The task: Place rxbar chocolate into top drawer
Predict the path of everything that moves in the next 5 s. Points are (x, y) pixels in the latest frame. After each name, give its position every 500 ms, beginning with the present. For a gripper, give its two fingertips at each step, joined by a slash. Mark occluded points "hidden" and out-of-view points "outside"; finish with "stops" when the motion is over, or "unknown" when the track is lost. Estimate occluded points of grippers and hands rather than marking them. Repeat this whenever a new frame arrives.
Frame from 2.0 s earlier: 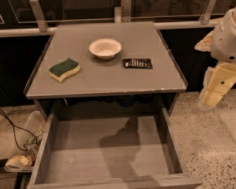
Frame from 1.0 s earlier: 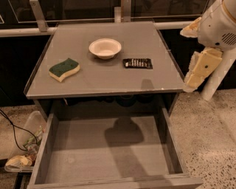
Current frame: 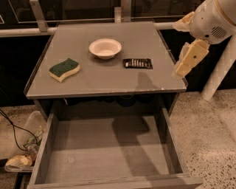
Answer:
robot gripper: (176, 77)/(173, 26) (166, 71)/(165, 26) (156, 69)/(157, 31) (153, 69)/(155, 35) (151, 69)/(154, 38) (145, 71)/(147, 42) (140, 73)/(142, 45) (140, 75)/(141, 49) (139, 74)/(139, 53) (138, 74)/(138, 56) (138, 72)/(137, 58)

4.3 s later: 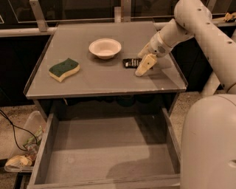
black rxbar chocolate bar: (138, 63) (136, 65) (135, 66) (136, 68) (141, 69) (145, 74) (150, 78) (156, 92) (155, 116) (145, 122) (135, 128)
robot gripper: (138, 74)/(138, 55) (138, 73)/(138, 57) (137, 71)/(137, 59) (138, 71)/(137, 61) (143, 73)/(142, 62) (148, 78)/(147, 65) (153, 83)/(152, 69) (159, 97)/(157, 81) (157, 122)/(155, 106) (148, 128)/(146, 112) (138, 134)/(137, 119)

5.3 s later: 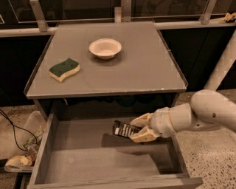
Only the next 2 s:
black rxbar chocolate bar: (129, 132) (122, 134) (119, 135) (118, 135) (117, 135)
robot gripper: (132, 138)/(131, 123) (123, 140)/(124, 125) (120, 141)/(121, 126) (118, 141)/(120, 127) (117, 141)/(118, 128)

